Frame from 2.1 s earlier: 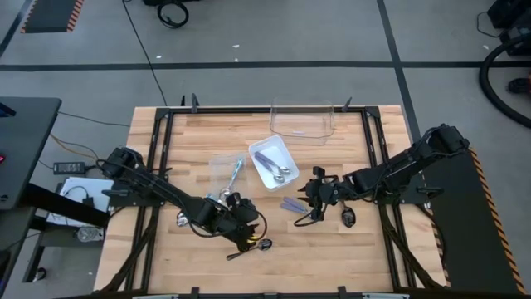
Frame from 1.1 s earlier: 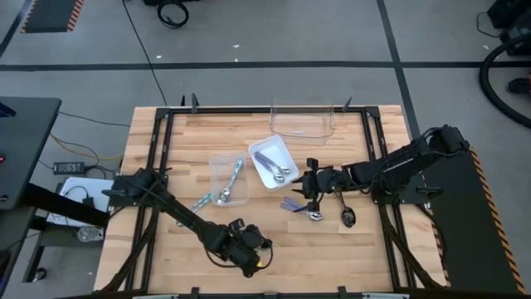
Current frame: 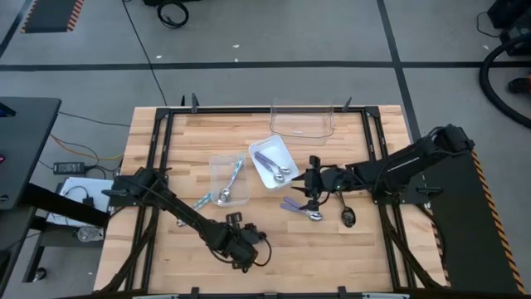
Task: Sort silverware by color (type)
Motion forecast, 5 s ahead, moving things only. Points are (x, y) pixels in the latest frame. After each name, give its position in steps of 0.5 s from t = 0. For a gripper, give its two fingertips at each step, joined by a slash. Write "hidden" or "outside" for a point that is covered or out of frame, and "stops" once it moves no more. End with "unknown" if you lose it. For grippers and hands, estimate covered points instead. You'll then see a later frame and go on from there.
black spoon: (247, 243) (251, 230) (265, 212) (275, 195) (278, 185) (285, 175) (288, 176) (290, 176) (291, 174) (297, 163) (305, 149)
robot's left gripper: (246, 239)/(246, 239) (251, 227)/(251, 227) (263, 208)/(263, 208) (277, 194)/(277, 194) (283, 185)/(283, 185) (296, 175)/(296, 175) (297, 176)/(297, 176) (298, 177)/(298, 177) (297, 175)/(298, 177) (289, 164)/(292, 176) (269, 186)/(272, 196)
robot's right gripper: (291, 187)/(292, 180) (294, 185)/(294, 178) (299, 184)/(299, 178) (305, 183)/(304, 176) (301, 180)/(299, 169) (295, 181)/(293, 170) (291, 182)/(289, 172) (290, 177)/(290, 176) (290, 174)/(290, 173) (290, 172)/(290, 171) (295, 156)/(295, 155)

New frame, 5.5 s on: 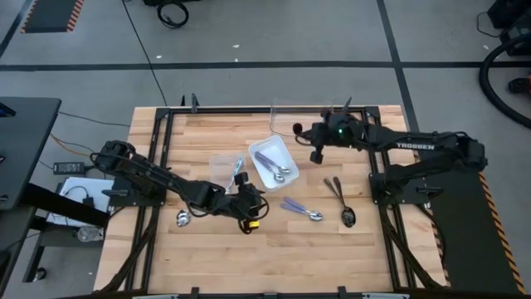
black spoon: (312, 135) (308, 122) (305, 115) (309, 119) (301, 130) stops
robot's left gripper: (264, 193)/(267, 203) (264, 200)/(266, 210) (263, 204)/(265, 214) (263, 204)/(265, 214) (256, 205)/(258, 215) (255, 204)/(257, 214) (242, 203)/(245, 213) (238, 206)/(241, 215) (225, 211)/(229, 220) (207, 210)/(213, 218) (207, 216)/(212, 224)
robot's right gripper: (300, 135)/(300, 134) (302, 123)/(302, 122) (305, 117)/(305, 116) (310, 122)/(310, 121) (311, 126)/(312, 122) (301, 124)/(302, 120) (292, 143)/(293, 139) (301, 164)/(301, 159) (303, 175)/(303, 171) (302, 186)/(302, 181) (304, 192)/(303, 187)

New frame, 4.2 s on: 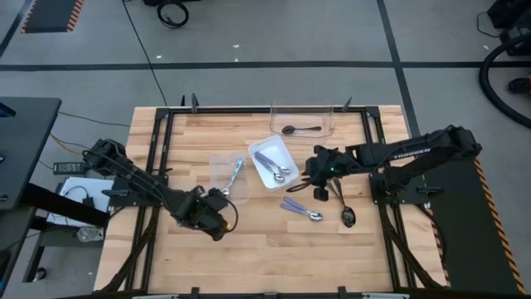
black spoon: (341, 203) (341, 203) (341, 203) (341, 203) (341, 203) (340, 201) (338, 199) (336, 198) (331, 176) (325, 154) (319, 134)
robot's left gripper: (216, 208)/(221, 216) (206, 213)/(211, 221) (208, 217)/(213, 224) (208, 217)/(213, 224) (209, 217)/(213, 224) (209, 218)/(213, 226) (209, 219)/(214, 227) (210, 219)/(214, 227) (211, 220)/(215, 227) (212, 217)/(217, 225) (214, 215)/(218, 223)
robot's right gripper: (302, 180)/(302, 176) (301, 187)/(301, 182) (310, 194)/(311, 190) (330, 188)/(333, 182) (333, 194)/(337, 187) (336, 199)/(338, 194) (333, 199)/(334, 199) (329, 195)/(329, 195) (326, 181)/(327, 180) (313, 155)/(313, 155) (300, 132)/(300, 131)

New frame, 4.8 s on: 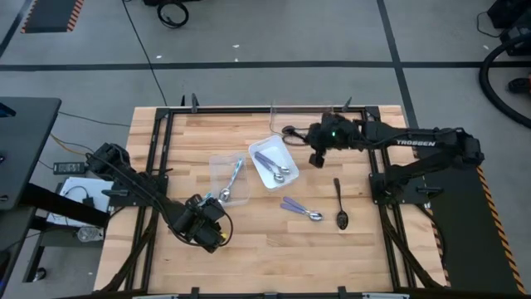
black spoon: (322, 141) (314, 124) (307, 114) (304, 117) stops
robot's left gripper: (214, 215)/(218, 223) (215, 216)/(219, 224) (215, 216)/(220, 224) (216, 217)/(221, 224) (216, 217)/(221, 225) (214, 220)/(218, 228) (200, 227)/(204, 235) (192, 220)/(198, 227) (198, 211)/(204, 218) (189, 209)/(195, 215) (181, 207)/(188, 212)
robot's right gripper: (304, 141)/(304, 140) (295, 122)/(295, 122) (297, 115)/(297, 114) (302, 119)/(303, 117) (302, 124)/(304, 118) (295, 120)/(297, 115) (282, 142)/(284, 137) (277, 171)/(277, 165) (279, 191)/(278, 185) (284, 206)/(283, 200) (286, 205)/(285, 199)

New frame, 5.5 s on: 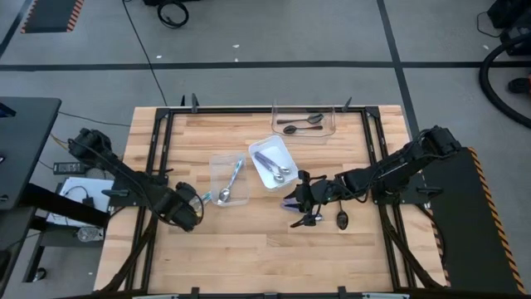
teal-handled spoon: (193, 208) (193, 208) (190, 202) (191, 202) (191, 203) (192, 203) (194, 195) hidden hidden (226, 183) (227, 184)
robot's left gripper: (183, 206)/(188, 210) (187, 201)/(191, 206) (189, 201)/(193, 207) (183, 205)/(188, 212) (185, 208)/(185, 208) (190, 209)/(190, 209) (190, 198)/(191, 198) (206, 186)/(206, 187) (216, 189)/(216, 189) (235, 179)/(235, 180) (223, 183)/(224, 183)

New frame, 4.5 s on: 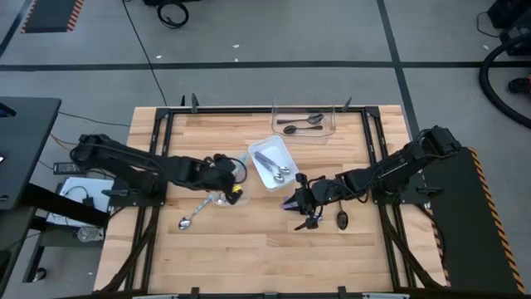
robot's left gripper: (235, 179)/(235, 180) (223, 183)/(224, 183) (219, 188)/(224, 191) (227, 181)/(234, 188) (241, 190)/(246, 198) (245, 197)/(250, 205) stops
robot's right gripper: (285, 209)/(284, 205) (286, 213)/(285, 209) (286, 214)/(285, 209) (291, 213)/(290, 209) (303, 206)/(303, 201) (306, 207)/(307, 197) (324, 199)/(327, 190) (341, 200)/(346, 192) (336, 203)/(341, 195) (330, 204)/(333, 196) (330, 203)/(332, 196)

